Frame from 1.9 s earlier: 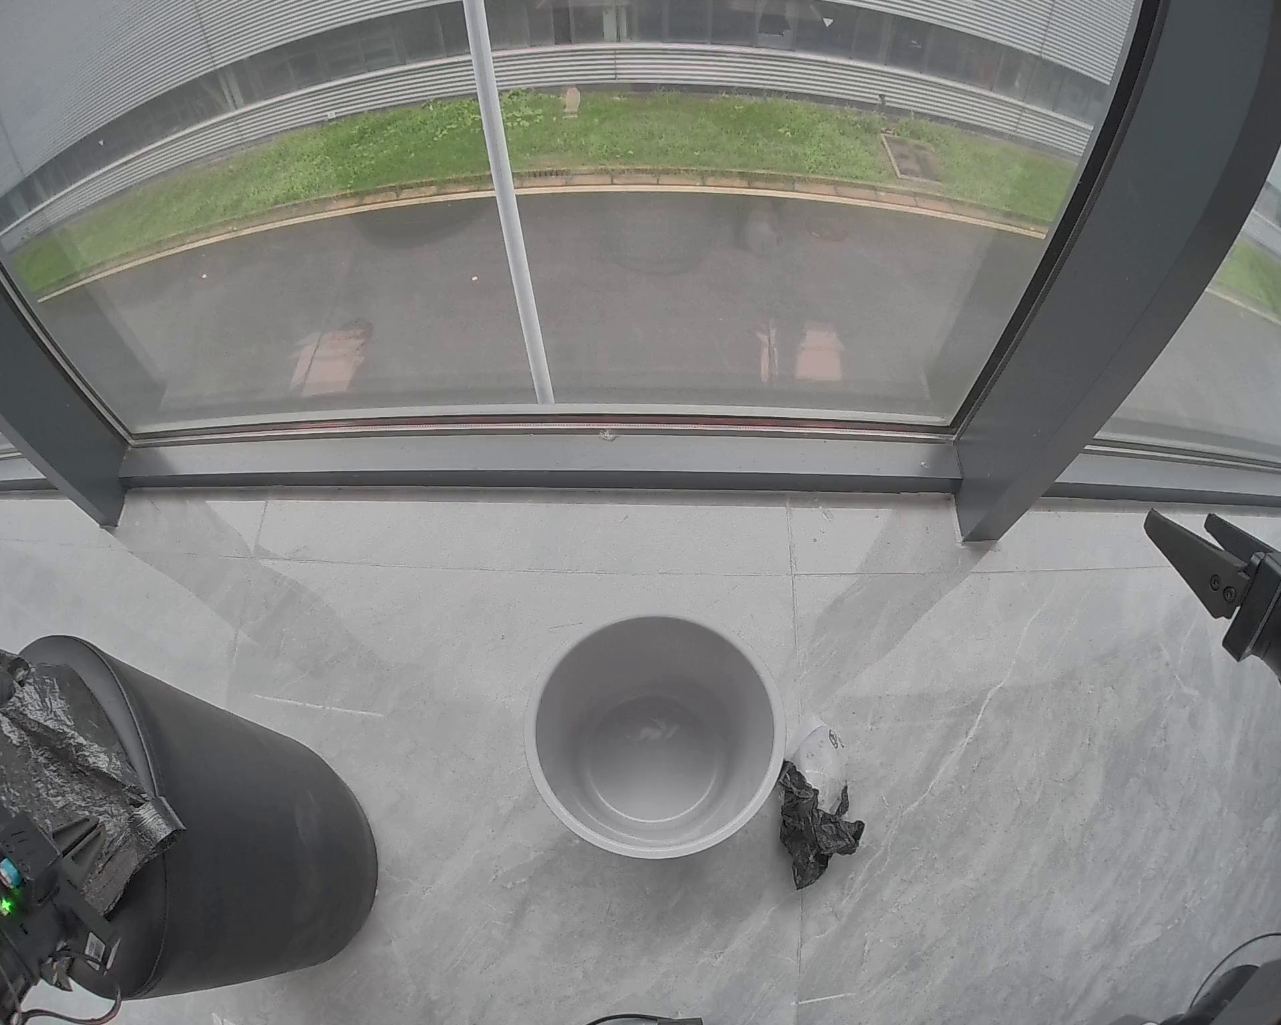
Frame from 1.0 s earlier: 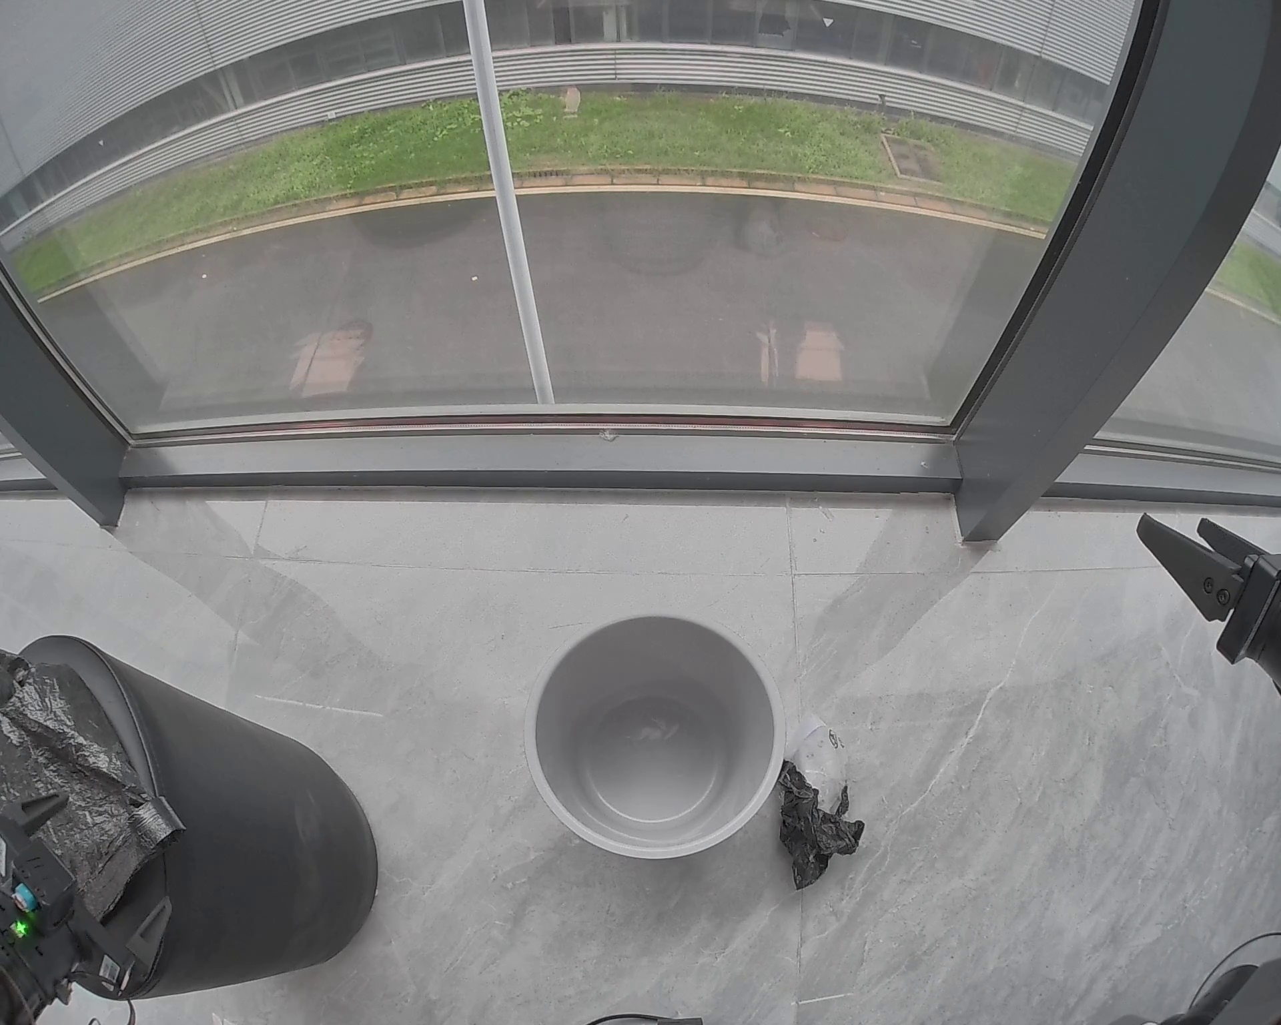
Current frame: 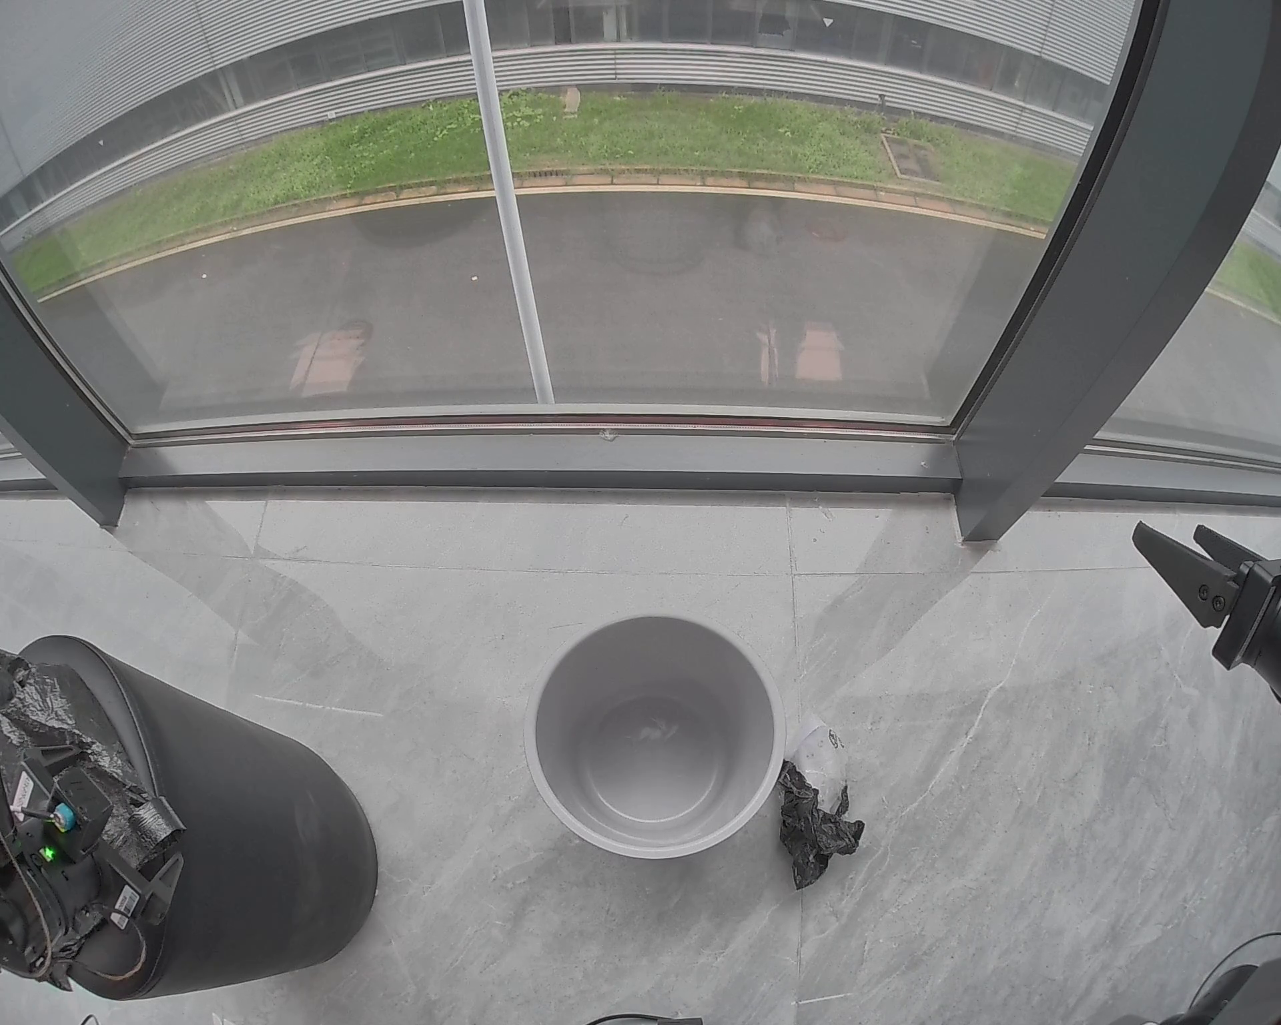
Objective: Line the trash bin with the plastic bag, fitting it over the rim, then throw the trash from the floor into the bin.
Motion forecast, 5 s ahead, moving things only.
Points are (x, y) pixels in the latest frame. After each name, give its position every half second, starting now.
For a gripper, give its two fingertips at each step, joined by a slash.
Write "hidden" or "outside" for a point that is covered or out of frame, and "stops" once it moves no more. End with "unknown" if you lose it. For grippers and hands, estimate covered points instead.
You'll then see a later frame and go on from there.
black plastic bin liner: (64, 805) (64, 805) (58, 801) (74, 759) (178, 641) (346, 521) (484, 420) (502, 399) (506, 380) (452, 368) (420, 376)
robot's left gripper: (84, 759)/(177, 856) (87, 740)/(177, 829) (128, 773)/(133, 777) (104, 630)/(107, 629) (227, 389)/(230, 383) (387, 303)/(392, 297) (416, 286)/(421, 279) (410, 243)/(414, 235) (388, 224)/(393, 215) (364, 218)/(368, 209) (351, 218)/(355, 209)
robot's right gripper: (1144, 528)/(1200, 532) (1144, 528)/(1200, 533) (1143, 534)/(1199, 537) (1134, 541)/(1192, 542) (957, 487)/(1048, 493) (720, 567)/(854, 543) (613, 673)/(749, 629) (542, 759)/(673, 696) (532, 722)/(664, 672) (499, 692)/(630, 648) (488, 676)/(619, 635)

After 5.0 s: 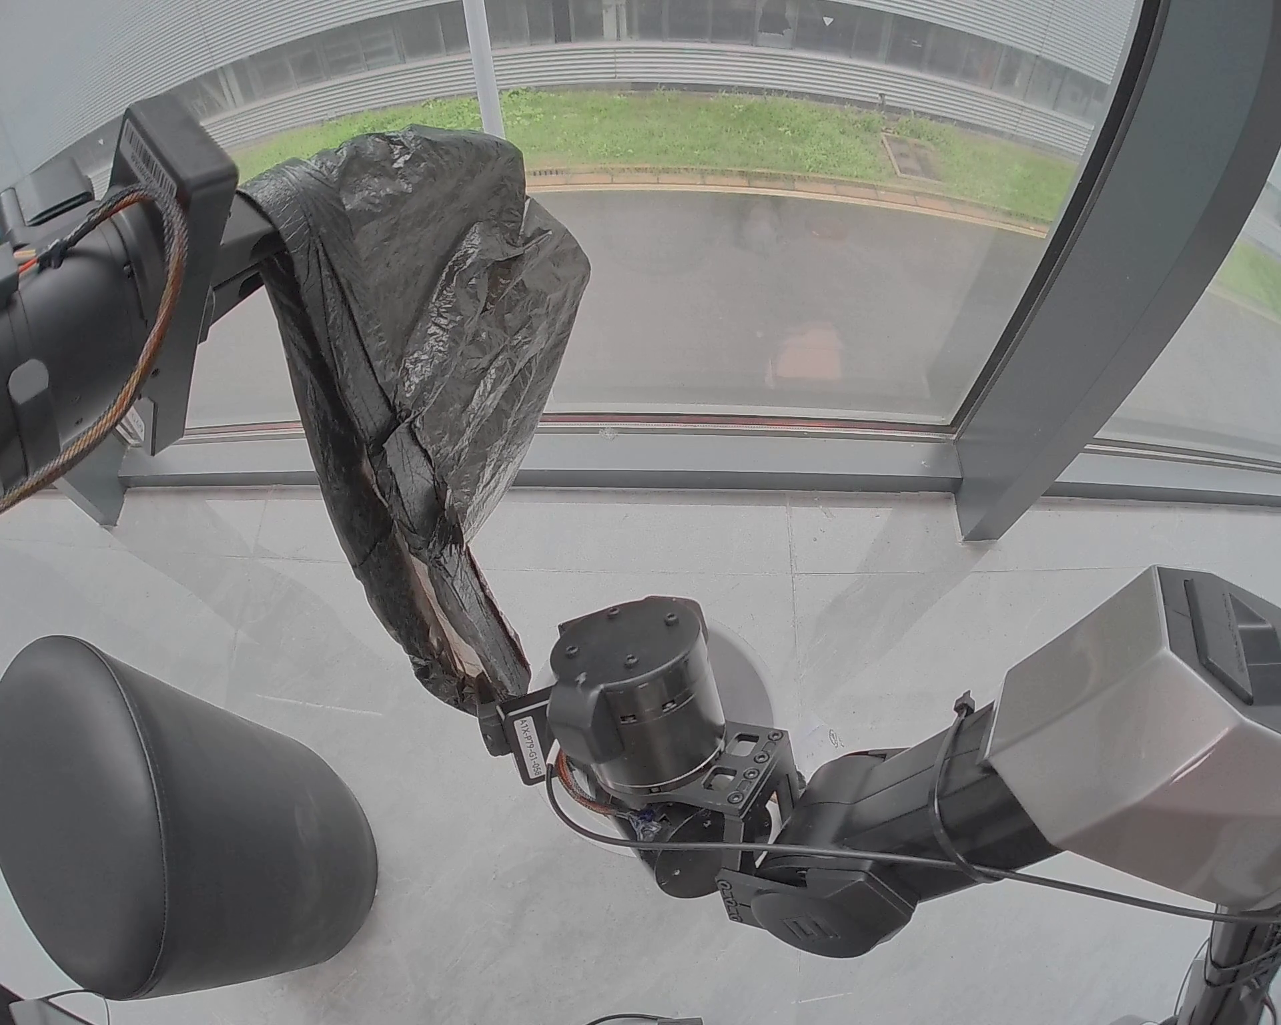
black plastic bin liner: (420, 376) (426, 376) (438, 366) (460, 420) (544, 591) (601, 721) (595, 781) (584, 761) (576, 739) (587, 708) (592, 705)
robot's left gripper: (351, 218)/(355, 209) (354, 220)/(358, 211) (342, 211)/(347, 202) (337, 248)/(340, 239) (377, 455)/(381, 449) (412, 617)/(417, 613) (396, 688)/(400, 685) (410, 691)/(415, 688) (429, 682)/(434, 679) (442, 644)/(446, 641) (454, 625)/(458, 622)
robot's right gripper: (488, 676)/(619, 635) (480, 668)/(608, 628) (510, 677)/(587, 652) (593, 682)/(598, 680) (722, 752)/(727, 749) (779, 796)/(783, 794) (771, 827)/(775, 825) (729, 790)/(733, 789) (696, 755)/(699, 754) (677, 698)/(681, 698) (672, 690)/(676, 690)

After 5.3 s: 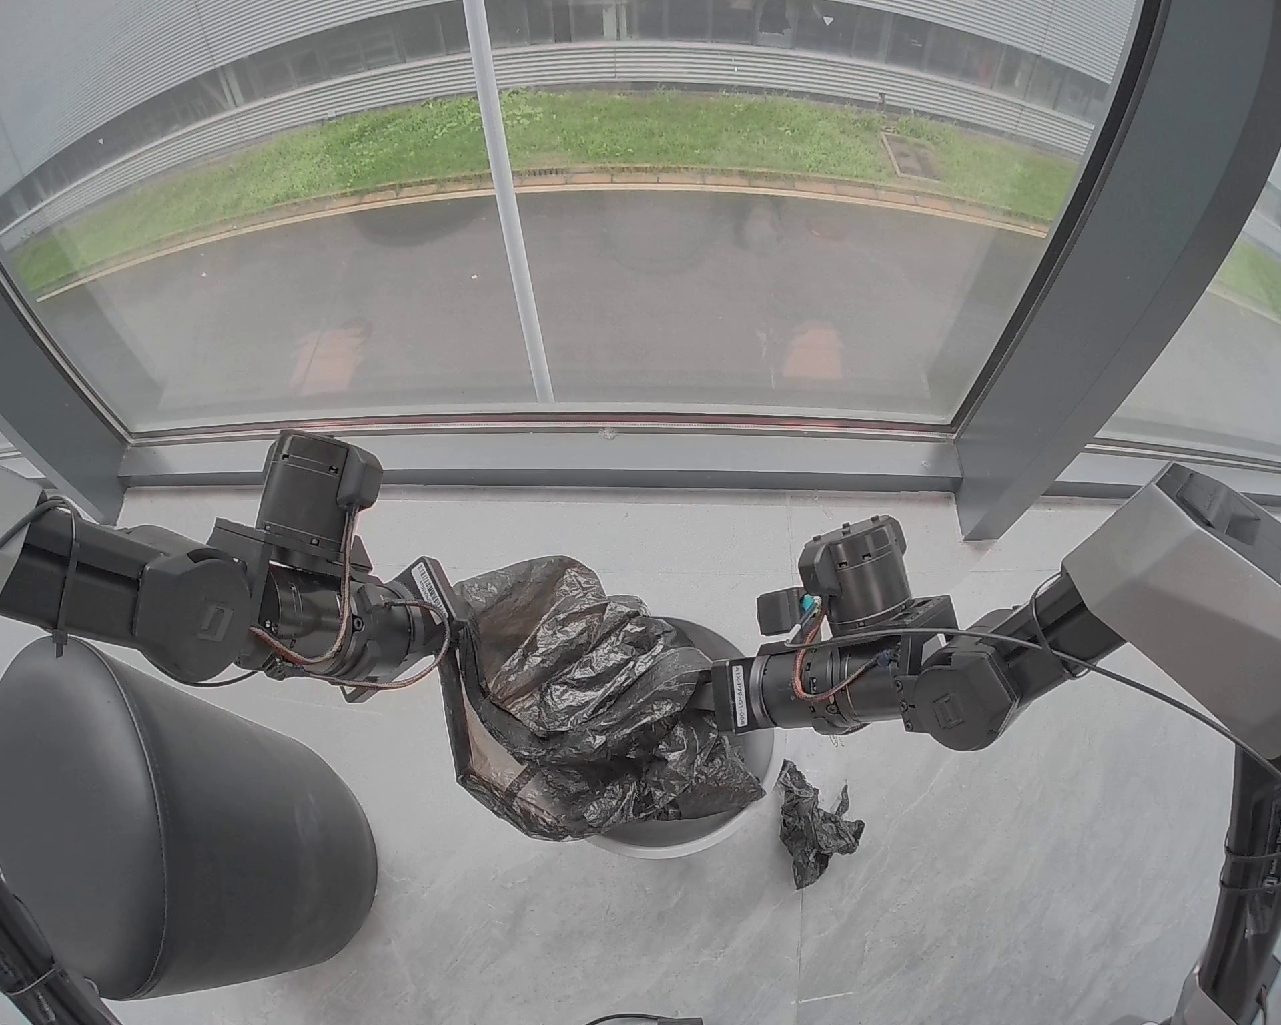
black plastic bin liner: (595, 703) (610, 722) (629, 743) (643, 747) (642, 745) (638, 744) (636, 743) (635, 743) (633, 741) (631, 734) (634, 728)
robot's left gripper: (459, 645)/(463, 642) (479, 678)/(483, 675) (504, 736)/(509, 734) (518, 739)/(522, 737) (521, 737)/(526, 734) stops
robot's right gripper: (685, 698)/(689, 698) (723, 739)/(727, 738) (769, 784)/(772, 783) (795, 787)/(798, 785) (773, 797)/(835, 772) (718, 726)/(807, 681) (610, 786)/(699, 717) (604, 818)/(687, 748) (619, 790)/(706, 726) (634, 746)/(728, 689) (648, 713)/(748, 663)

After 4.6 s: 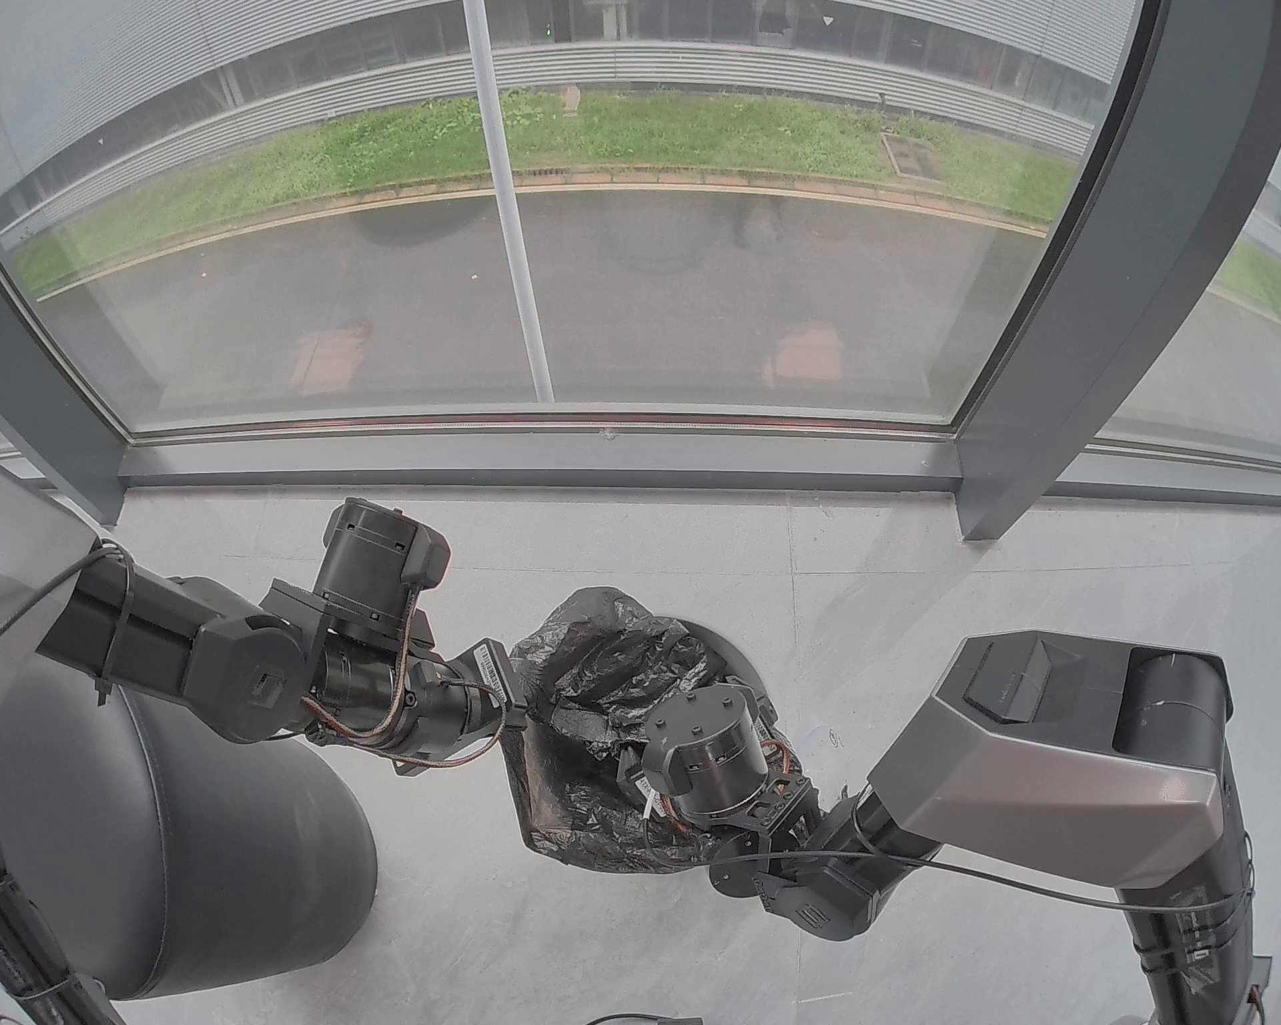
black plastic bin liner: (631, 733) (635, 727) (639, 721) stops
robot's left gripper: (521, 729)/(525, 726) (522, 719)/(526, 716) (519, 719)/(523, 717) (533, 700)/(536, 698) (526, 710)/(530, 708) (515, 709)/(519, 708) (507, 714)/(513, 711) (454, 720)/(540, 687) (441, 703)/(525, 673) (437, 698)/(521, 663) (454, 692)/(538, 653)
robot's right gripper: (634, 741)/(729, 685) (653, 700)/(754, 652) (704, 650)/(805, 608) (718, 597)/(822, 565) (718, 586)/(820, 561) stops

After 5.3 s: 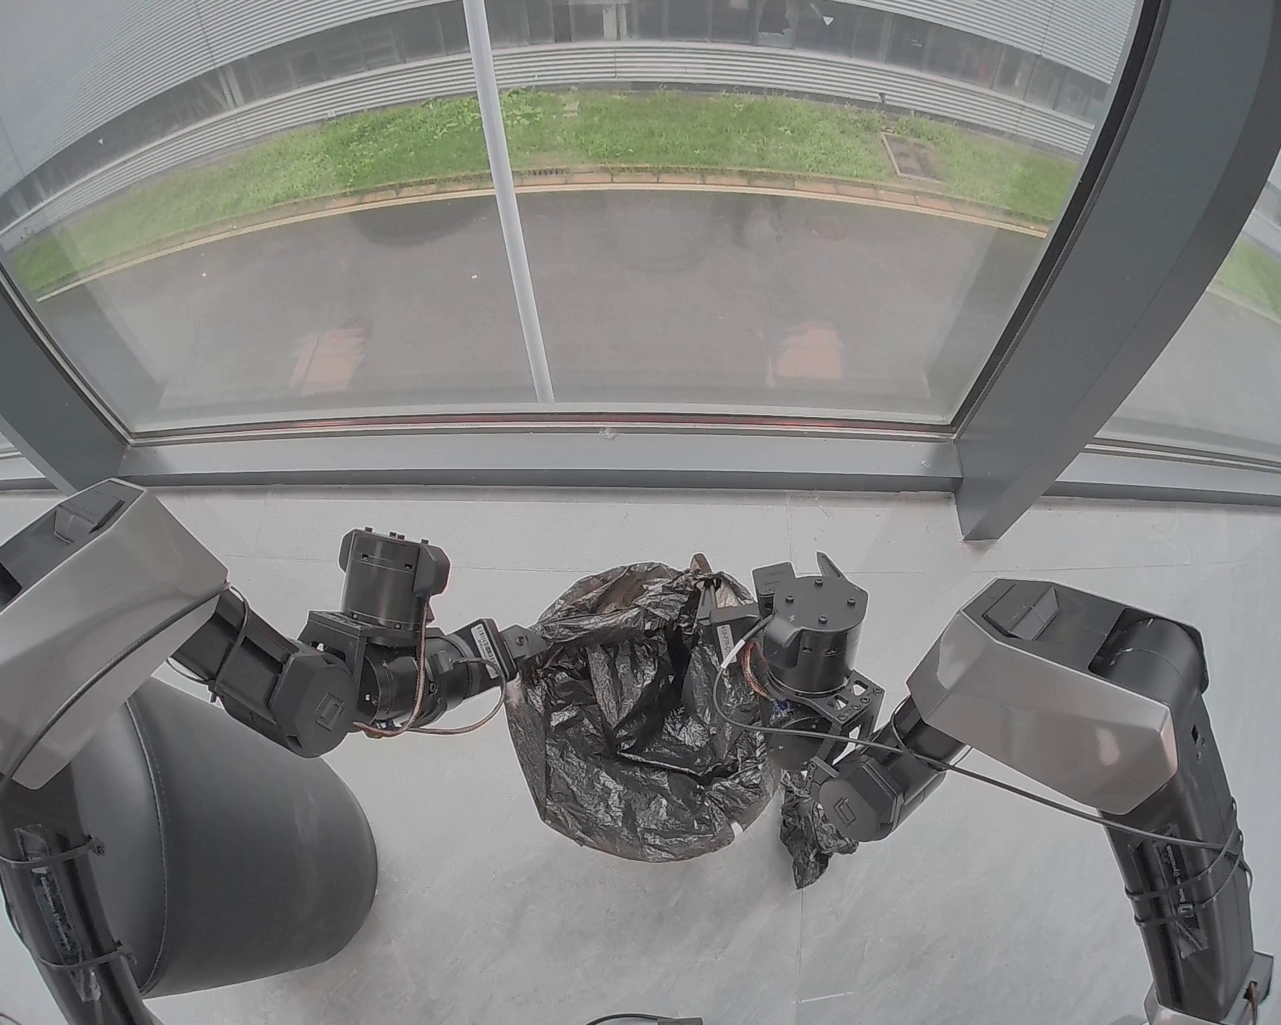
black plastic bin liner: (644, 713) (648, 711) (645, 712) (645, 716) (650, 724) (655, 726) (661, 722) (670, 721) (662, 729) (657, 736) (629, 754)
round grey trash bin: (654, 737) (654, 737) (654, 737) (654, 737) (654, 737) (655, 737) (658, 736) (667, 733) (656, 738) (653, 740) (629, 759)
robot's left gripper: (458, 688)/(541, 648) (466, 669)/(545, 626) (460, 679)/(536, 638) (460, 701)/(533, 661) (475, 728)/(546, 690) (479, 740)/(551, 704) (471, 725)/(546, 686) (469, 723)/(550, 683) (480, 729)/(563, 690) (460, 698)/(547, 647) (415, 637)/(497, 575)
robot's right gripper: (715, 581)/(817, 561) (716, 582)/(817, 562) (714, 586)/(814, 566) (712, 591)/(812, 570) (714, 593)/(814, 572) (719, 595)/(818, 575) (734, 579)/(834, 560) (765, 586)/(859, 569) (767, 613)/(857, 596) (773, 634)/(861, 619) (720, 673)/(817, 645)

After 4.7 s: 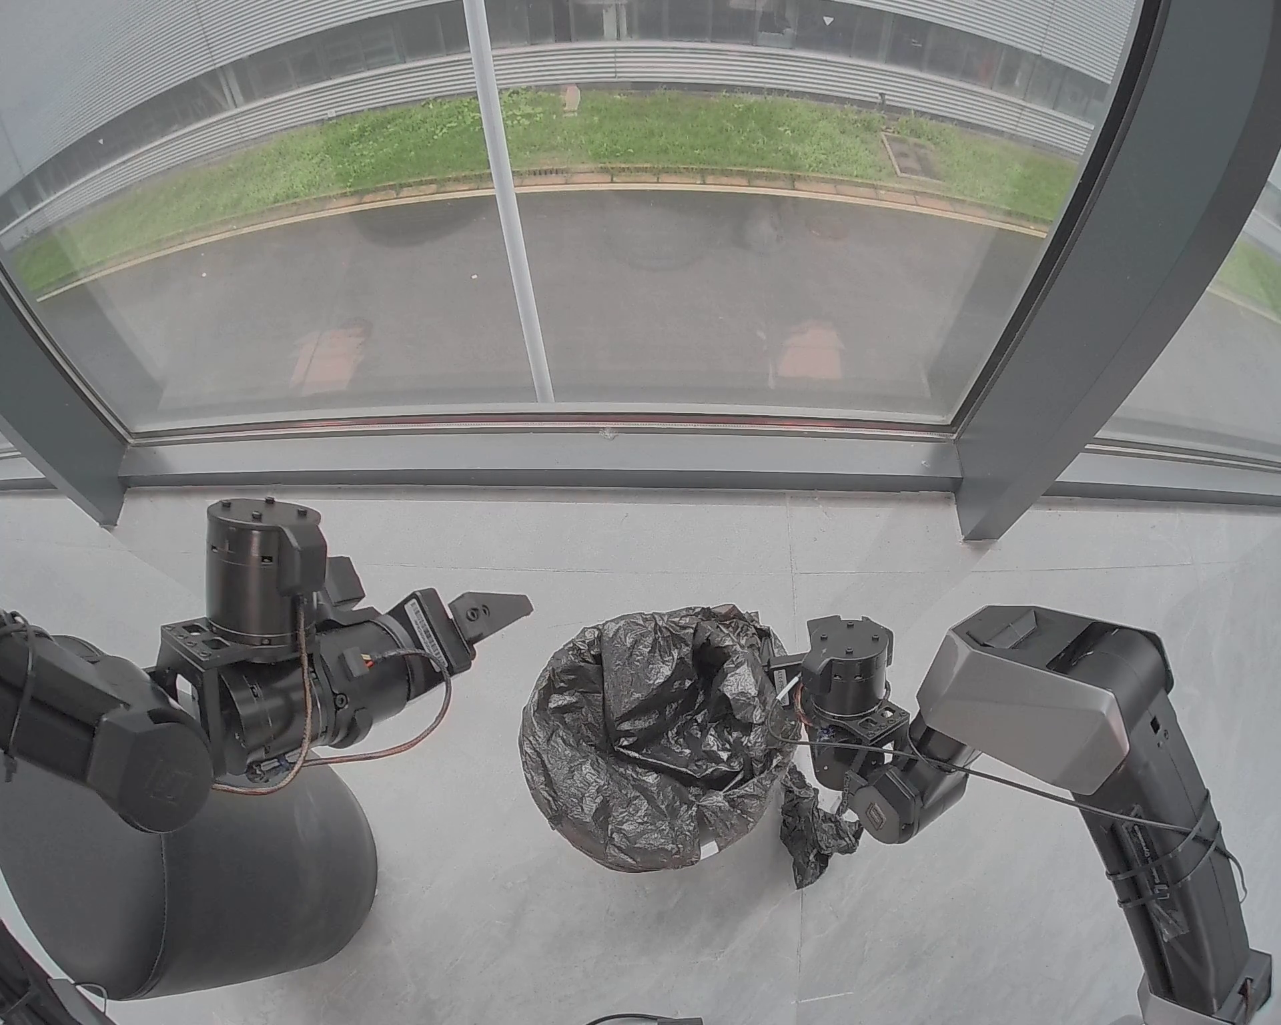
black plastic bin liner: (657, 737) (610, 765) (644, 745) stops
round grey trash bin: (653, 741) (613, 771) (644, 751) stops
robot's left gripper: (442, 668)/(528, 611) (384, 620)/(460, 553) (376, 610)/(448, 542) (378, 614)/(450, 545) (377, 614)/(448, 545) (381, 621)/(452, 553) (384, 627)/(455, 559) (386, 631)/(457, 562) stops
robot's right gripper: (772, 639)/(861, 624) (704, 671)/(807, 640) (729, 664)/(833, 637) (771, 639)/(872, 618) (644, 646)/(751, 613) (587, 684)/(689, 647) (615, 672)/(709, 640) (610, 696)/(699, 663) (609, 719)/(706, 679) (835, 691)/(927, 644) (842, 678)/(916, 630)

